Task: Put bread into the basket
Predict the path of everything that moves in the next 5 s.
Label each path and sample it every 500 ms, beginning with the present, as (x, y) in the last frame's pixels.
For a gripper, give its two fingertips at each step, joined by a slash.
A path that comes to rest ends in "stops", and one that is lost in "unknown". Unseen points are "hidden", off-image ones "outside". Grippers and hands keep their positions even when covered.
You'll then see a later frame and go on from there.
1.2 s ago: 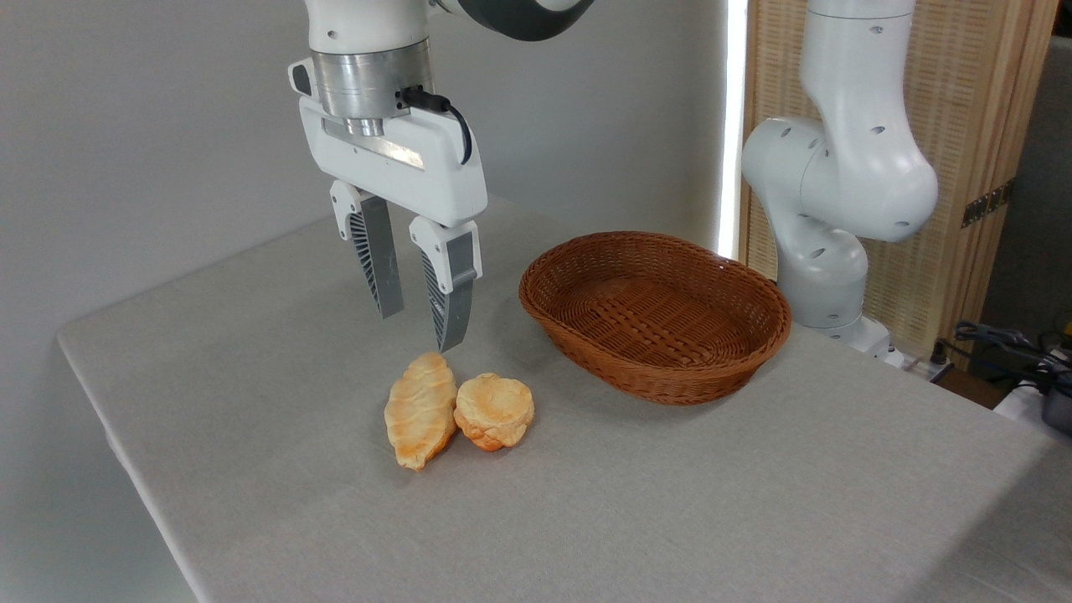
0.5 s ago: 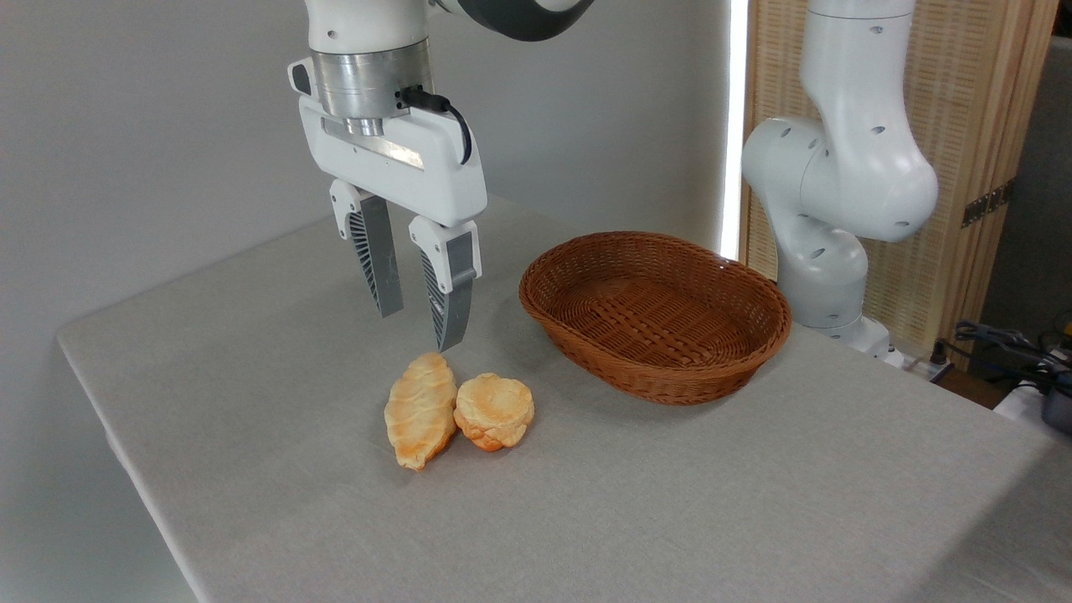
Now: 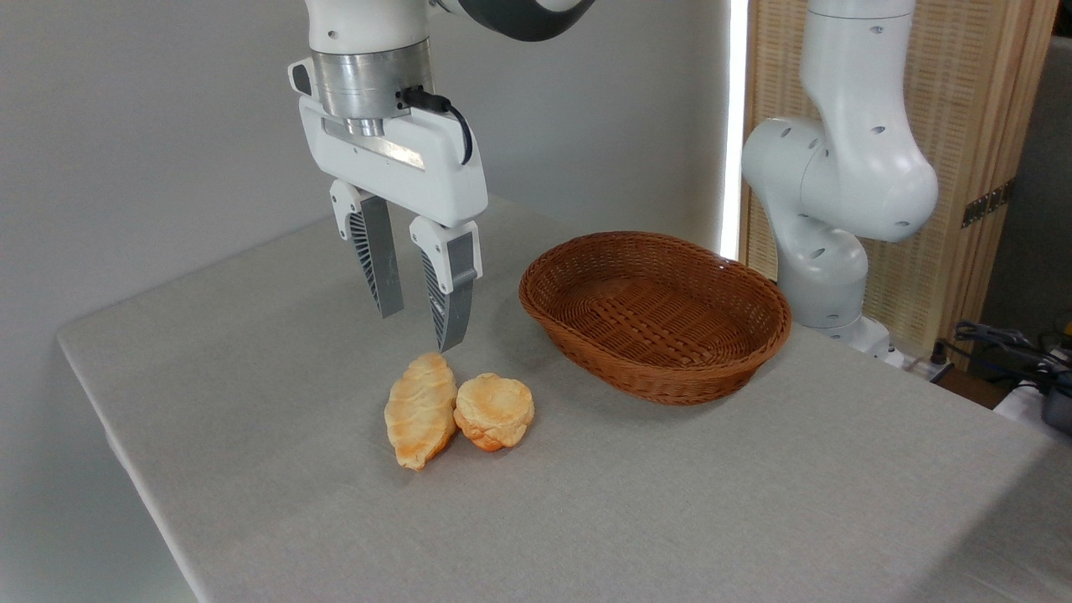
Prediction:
robot gripper: (392, 313)/(451, 347) (392, 313)/(451, 347) (392, 313)/(451, 347) (395, 313)/(453, 348) (397, 313)/(456, 348) (393, 311)/(451, 346) (390, 310)/(449, 345) (390, 312)/(448, 347) (398, 315)/(453, 351) (418, 323)/(468, 360) (437, 332)/(482, 370)

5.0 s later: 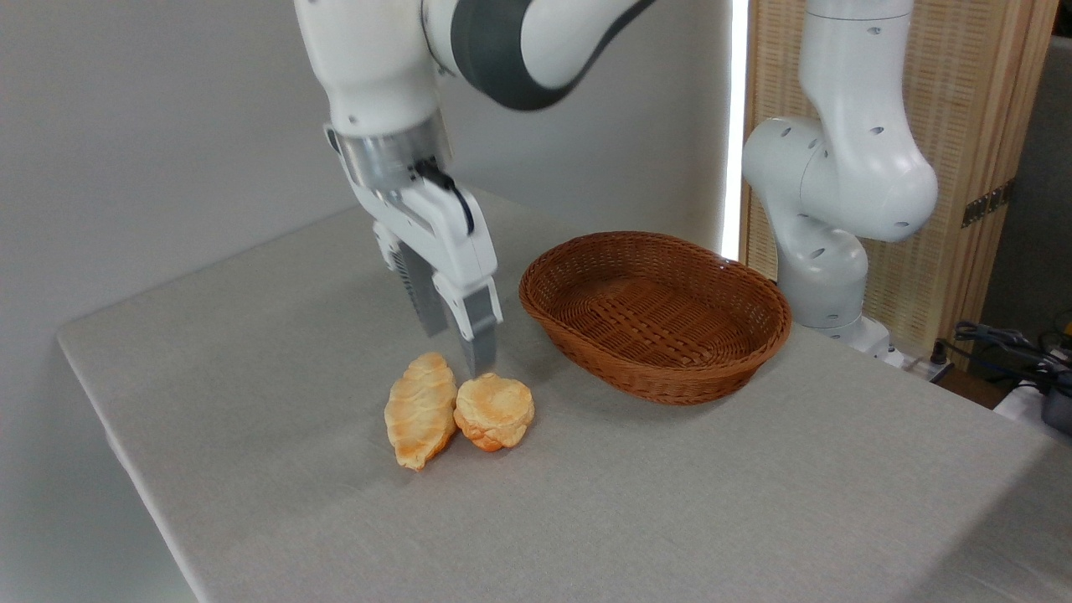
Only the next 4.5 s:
round bread roll: (494, 412) (494, 412) (494, 412) (494, 412) (494, 412) (492, 411) (500, 346) (535, 311) (581, 322) (627, 332)
robot gripper: (437, 332)/(482, 370) (459, 361)/(502, 404) (468, 375)/(508, 416) (473, 385)/(511, 423) (478, 395)/(514, 431) (477, 393)/(506, 421) (486, 326)/(515, 349) (499, 283)/(532, 308) (508, 281)/(546, 309) (516, 279)/(559, 311)

